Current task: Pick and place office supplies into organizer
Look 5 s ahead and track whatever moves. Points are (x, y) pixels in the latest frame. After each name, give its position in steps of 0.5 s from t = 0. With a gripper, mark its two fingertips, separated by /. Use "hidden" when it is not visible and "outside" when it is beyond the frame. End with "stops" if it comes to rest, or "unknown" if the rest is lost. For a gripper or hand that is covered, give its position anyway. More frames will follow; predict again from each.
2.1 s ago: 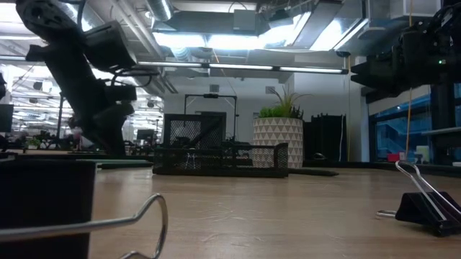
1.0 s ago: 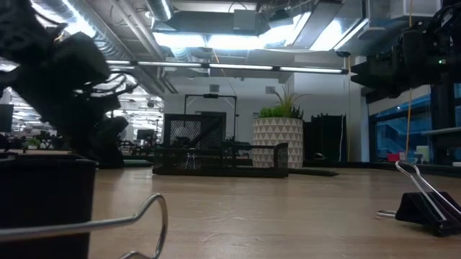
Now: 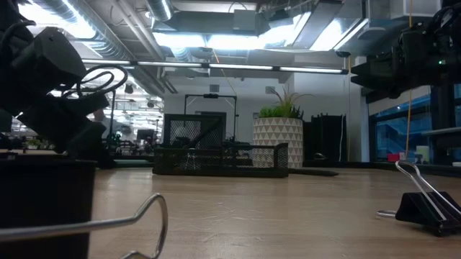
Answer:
green pen: (121, 165) (121, 165) (122, 165) (122, 165) (132, 158) (149, 126) (179, 85) (188, 76) (187, 80) (187, 89) (189, 111)
robot's left gripper: (103, 172)/(105, 173) (113, 166)/(114, 167) (114, 167)/(115, 167) (117, 165)/(118, 165) (130, 153)/(131, 154) (139, 129)/(139, 130) (163, 82)/(164, 83) (170, 68)/(169, 70) (172, 67)/(170, 70) (174, 77)/(172, 79) (179, 95)/(177, 98)

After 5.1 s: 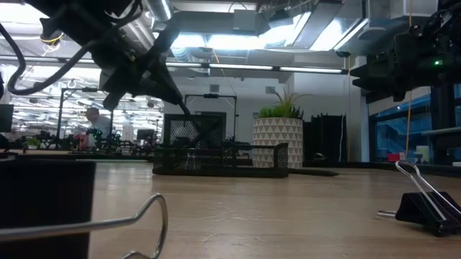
green pen: (189, 115) (189, 136) (189, 136) (189, 136) (189, 136) (189, 136) (189, 136) (189, 136) (188, 136) (186, 137) (184, 137)
robot's left gripper: (180, 98)/(177, 100) (181, 99)/(175, 104) (184, 66)/(181, 74) (172, 47)/(173, 48) (161, 65)/(162, 64) (153, 84)/(155, 83) (152, 87)/(154, 86) (152, 88)/(153, 87) stops
robot's right gripper: (345, 77)/(347, 86) (345, 77)/(347, 86) (345, 77)/(347, 86) (343, 87)/(345, 93) (338, 93)/(341, 99) (323, 89)/(323, 94) (311, 131)/(312, 133) (305, 161)/(306, 160) (304, 181)/(308, 179) (309, 183)/(309, 182) (308, 180)/(308, 179)

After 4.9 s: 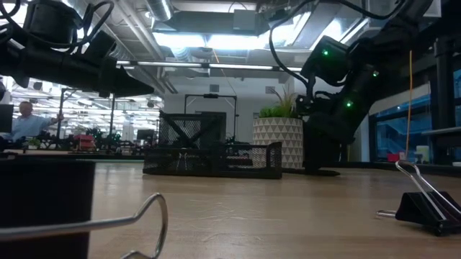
black pen: (306, 172) (309, 168) (287, 134) (256, 87) (225, 41) (216, 39) (216, 43) (216, 44) (206, 55) (194, 68) (190, 87)
robot's left gripper: (151, 91)/(153, 90) (151, 91)/(153, 90) (152, 86)/(154, 85) (163, 56)/(163, 50) (179, 47)/(178, 38) (211, 45)/(210, 36) (216, 35)/(216, 29) (216, 33)/(216, 32) (214, 45)/(214, 44) (200, 57)/(199, 56) (189, 71)/(189, 70)
robot's right gripper: (309, 182)/(309, 182) (305, 171)/(306, 171) (287, 137)/(287, 137) (244, 68)/(244, 68) (223, 39)/(223, 40) (218, 49)/(218, 50) (218, 53)/(219, 54) (218, 54)/(219, 55) (226, 82)/(229, 86) (245, 112)/(247, 115) (241, 108)/(244, 112)

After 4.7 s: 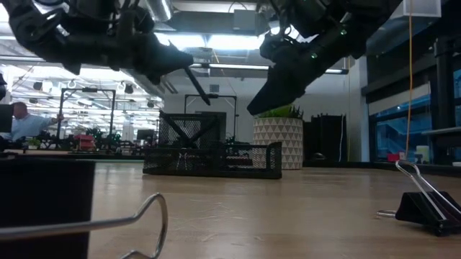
black pen: (189, 73) (191, 96) (192, 118) (193, 125) (194, 133) (196, 140) stops
plant in patterned pot: (278, 136) (278, 136) (278, 136) (278, 136) (278, 136) (278, 136) (271, 136) (266, 136) stops
red-handled scissors: (232, 163) (232, 163) (232, 163) (232, 163) (232, 163) (232, 163) (227, 163) (223, 163) stops
robot's left gripper: (191, 60)/(191, 59) (189, 78)/(189, 76) (195, 102)/(195, 101) (196, 109)/(196, 107) (197, 97)/(198, 93) (190, 50)/(190, 45) (188, 58)/(189, 54) (188, 63)/(189, 60) (187, 66)/(188, 63) stops
robot's right gripper: (245, 112)/(247, 115) (241, 108)/(244, 112) (245, 113)/(247, 116) (245, 114)/(248, 117) (249, 117)/(252, 120) (260, 112)/(260, 112) (251, 128)/(252, 127) (232, 137)/(233, 136) (227, 135)/(227, 133) (224, 133)/(225, 131) (218, 127)/(219, 122)

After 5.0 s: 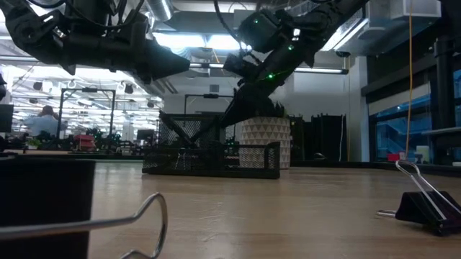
robot's right gripper: (218, 127)/(219, 122) (226, 126)/(220, 117) (223, 134)/(214, 123) (219, 141)/(209, 129) (218, 153)/(205, 141) (224, 166)/(212, 156) (225, 167)/(213, 158) (226, 168)/(216, 160) (232, 174)/(224, 167) (235, 182)/(230, 178) (237, 183)/(234, 180)

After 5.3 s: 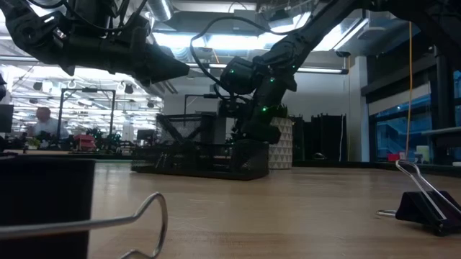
green pen: (179, 138) (164, 136) stops
black pen: (187, 141) (173, 140) stops
black mesh desk organizer: (197, 152) (184, 151) stops
red-handled scissors: (224, 163) (224, 163) (222, 161) (215, 149) (205, 119) (193, 97) (189, 90) (191, 88) (191, 88) (194, 83) (193, 75)
robot's left gripper: (187, 72)/(188, 69) (186, 76)/(187, 73) (186, 78)/(187, 75) (177, 88)/(180, 86) (159, 96)/(163, 94) (156, 102)/(161, 95) (166, 86)/(169, 77) (167, 82)/(167, 80) (167, 82)/(167, 81) (168, 74)/(168, 73) (163, 64)/(163, 62)
robot's right gripper: (237, 182)/(235, 181) (235, 182)/(234, 181) (227, 167)/(227, 166) (222, 153)/(221, 152) (215, 123)/(215, 122) (206, 100)/(206, 98) (198, 93)/(198, 91) (198, 93)/(198, 91) (210, 85)/(209, 80) (249, 52)/(247, 55) (286, 58)/(283, 65)

